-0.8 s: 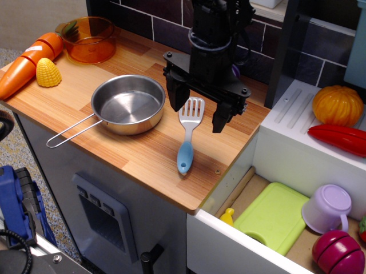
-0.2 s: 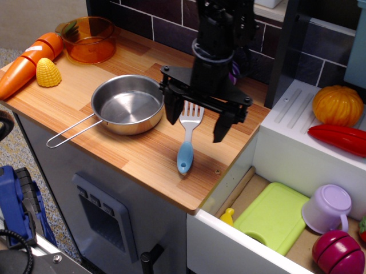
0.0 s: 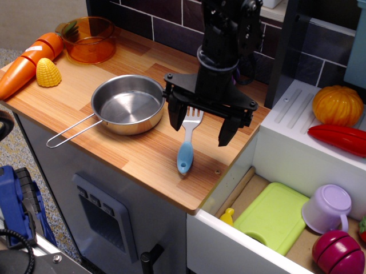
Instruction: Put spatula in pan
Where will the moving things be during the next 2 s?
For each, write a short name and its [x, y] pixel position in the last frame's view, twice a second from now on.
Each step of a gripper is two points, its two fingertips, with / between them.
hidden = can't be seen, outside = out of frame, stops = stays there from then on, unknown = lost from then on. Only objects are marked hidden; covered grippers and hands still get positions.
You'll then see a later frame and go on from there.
slotted spatula with blue handle: [189, 132] [189, 132] [189, 133] [194, 128] [197, 114]
black robot gripper: [177, 131]/[221, 146] [168, 147]/[212, 159] [172, 154]/[205, 163] [178, 150]/[201, 158] [179, 136]/[198, 144]

